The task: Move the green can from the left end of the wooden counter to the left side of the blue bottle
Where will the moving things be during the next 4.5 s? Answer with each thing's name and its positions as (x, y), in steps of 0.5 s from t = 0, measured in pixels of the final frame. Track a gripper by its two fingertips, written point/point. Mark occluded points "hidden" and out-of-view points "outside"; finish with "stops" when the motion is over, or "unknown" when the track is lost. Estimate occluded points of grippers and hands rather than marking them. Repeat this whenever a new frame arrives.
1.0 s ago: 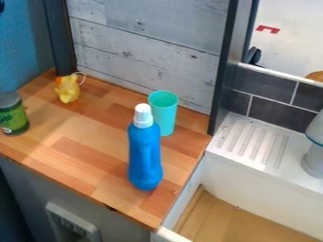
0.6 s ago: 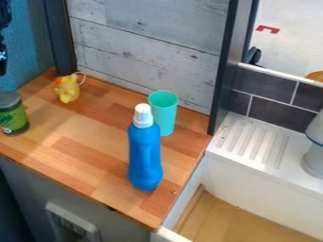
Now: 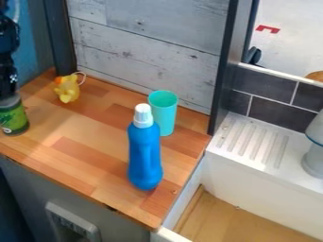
green can: (11, 113) (11, 113) (11, 113) (13, 119) (15, 125) (37, 138) (77, 143) (81, 143) stops
black robot gripper: (5, 99)/(0, 94) (6, 94)/(0, 91) (5, 96)/(0, 92) (4, 104)/(0, 100) (4, 112)/(0, 107) (30, 127)/(11, 122) (73, 131)/(49, 126) (70, 112)/(47, 106) (57, 82)/(34, 74) (46, 57)/(23, 47)

